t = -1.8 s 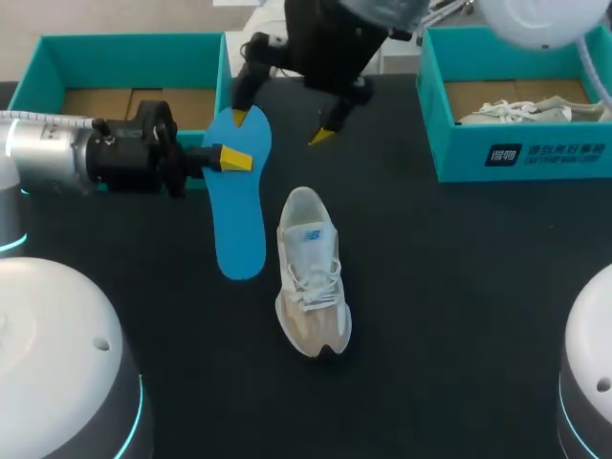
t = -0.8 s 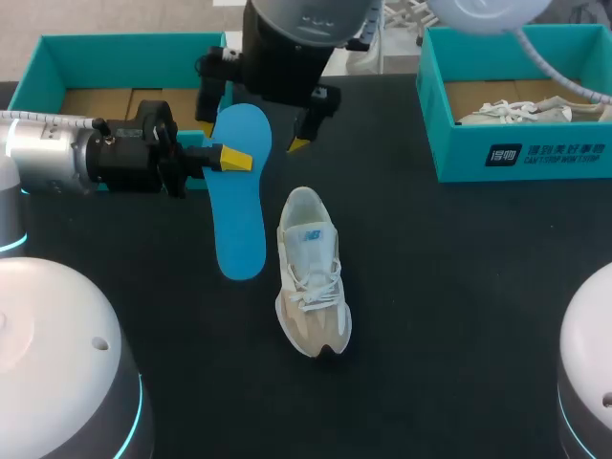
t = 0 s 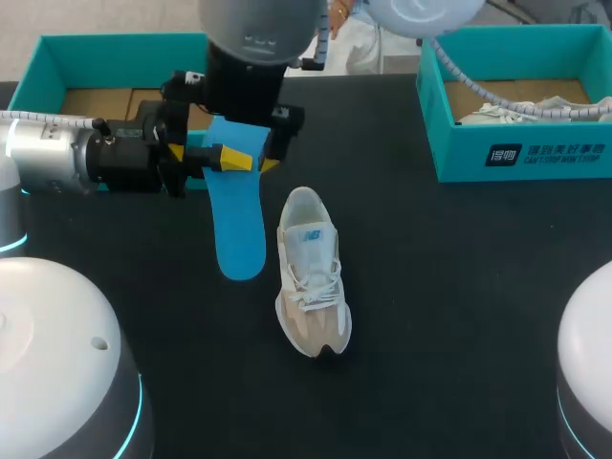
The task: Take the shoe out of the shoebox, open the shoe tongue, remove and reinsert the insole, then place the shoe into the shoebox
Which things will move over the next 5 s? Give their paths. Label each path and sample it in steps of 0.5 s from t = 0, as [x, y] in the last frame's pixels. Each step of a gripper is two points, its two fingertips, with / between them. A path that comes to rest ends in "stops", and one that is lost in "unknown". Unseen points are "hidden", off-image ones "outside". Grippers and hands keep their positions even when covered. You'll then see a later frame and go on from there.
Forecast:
robot's right gripper: [185, 161]/[255, 171] [188, 161]/[258, 172] [211, 165]/[281, 169] [207, 158]/[278, 160] [204, 159]/[275, 161] [213, 156]/[283, 164] [233, 142]/[298, 159] [252, 122]/[307, 144] [267, 125]/[311, 151] [269, 144]/[298, 173] [286, 153]/[300, 186]

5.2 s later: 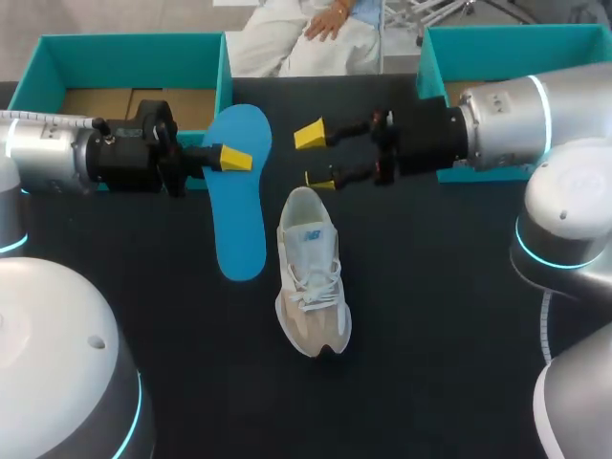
blue and black insole: [237, 189] [237, 189] [235, 186] [224, 167] [208, 125] [208, 112] [205, 119] [205, 130] [208, 143] [209, 151] [211, 148]
robot's left gripper: [250, 171]/[250, 169] [250, 171]/[250, 169] [250, 171]/[250, 168] [237, 159]/[237, 158] [223, 132]/[222, 132] [225, 127]/[225, 130] [225, 133]/[225, 137] [225, 146]/[225, 150] [227, 154]/[228, 157] stops

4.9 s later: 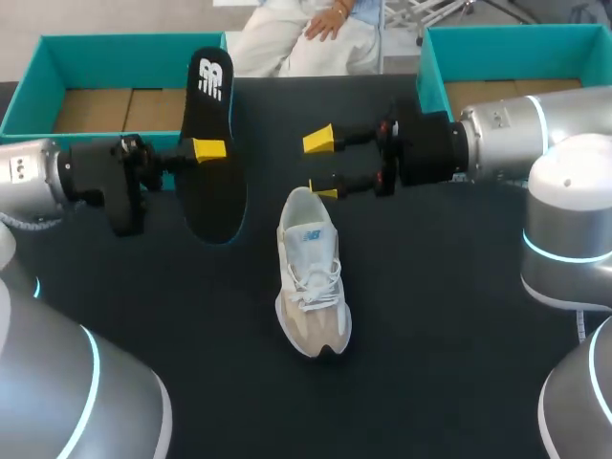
blue and black insole: [210, 148] [213, 146] [220, 151] [237, 151] [260, 147] [272, 149] [275, 154] [280, 153] [290, 143] [299, 130] [305, 120]
robot's left gripper: [224, 155]/[225, 156] [226, 159]/[226, 159] [232, 165]/[232, 166] [247, 156]/[247, 158] [272, 151]/[273, 153] [284, 152]/[285, 154] [286, 157]/[286, 158] [278, 143]/[280, 156] [224, 133]/[235, 177] [211, 142]/[221, 189] [206, 150]/[216, 202]
robot's right gripper: [304, 153]/[309, 189] [304, 153]/[309, 189] [304, 153]/[309, 189] [292, 155]/[298, 188] [272, 171]/[275, 186] [269, 179]/[271, 188] [268, 178]/[269, 182] [268, 181]/[268, 182] [289, 167]/[289, 168] [293, 157]/[293, 158] [301, 149]/[301, 150]

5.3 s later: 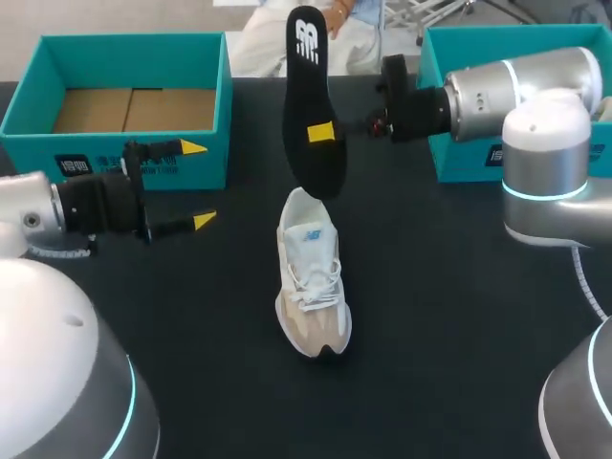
blue and black insole: [313, 106] [313, 113] [313, 119] [304, 132] [306, 142] [306, 142] [305, 144] [302, 149] [299, 153] [299, 164] [301, 179]
robot's left gripper: [204, 157]/[213, 212] [219, 183]/[225, 236] [240, 201]/[238, 251] [259, 207]/[259, 256] [275, 205]/[276, 252] [276, 204]/[277, 252] [276, 205]/[277, 252] [276, 205]/[277, 252] [276, 205]/[277, 252] [273, 206]/[274, 253] [271, 200]/[271, 247]
robot's right gripper: [308, 141]/[309, 141] [308, 147]/[308, 147] [308, 154]/[309, 153] [301, 166]/[301, 166] [301, 175]/[301, 175] [302, 175]/[302, 174] [302, 175]/[302, 174] [302, 175]/[302, 174] [293, 182]/[294, 181] [295, 193]/[295, 192] [299, 213]/[299, 212]

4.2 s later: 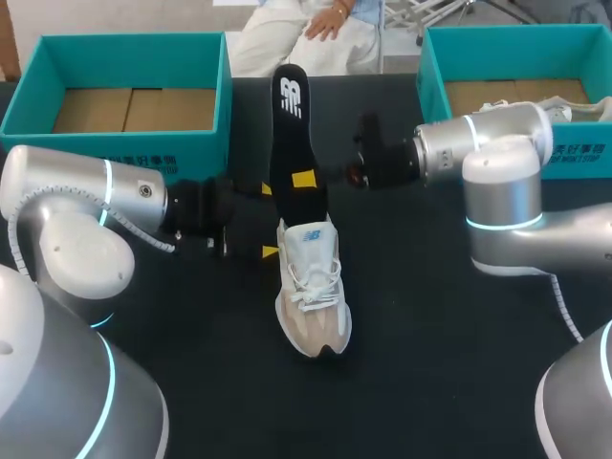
blue and black insole: [297, 155] [300, 170] [302, 185] [304, 195] [305, 199] [305, 200] [303, 205] [303, 218] [305, 224] [305, 235] [305, 245]
robot's right gripper: [293, 185]/[293, 185] [297, 201]/[297, 201] [299, 219]/[300, 219] [301, 232]/[301, 232] [303, 232]/[303, 232] [299, 224]/[300, 222] [298, 215]/[299, 214] [300, 244]/[300, 244] [297, 230]/[300, 229] [297, 229]/[297, 229] [297, 248]/[298, 249]

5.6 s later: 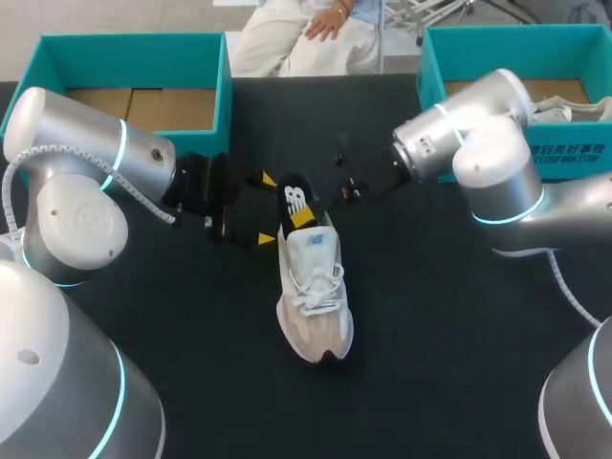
blue and black insole: [305, 246] [309, 268] [310, 267] [312, 273] stops
robot's left gripper: [273, 196]/[271, 242] [273, 196]/[271, 242] [273, 196]/[271, 242] [273, 196]/[271, 242] [273, 196]/[271, 242] [273, 196]/[271, 242] [273, 196]/[271, 242] [273, 196]/[271, 242] [260, 183]/[254, 230] [212, 160]/[211, 208] [201, 158]/[203, 205]
robot's right gripper: [293, 227]/[294, 227] [300, 252]/[300, 252] [296, 232]/[300, 232] [300, 248]/[300, 248] [299, 243]/[303, 244] [291, 232]/[296, 231] [287, 189]/[292, 185] [306, 167]/[313, 166] [314, 176]/[314, 176] [312, 188]/[312, 188] [307, 206]/[307, 206]

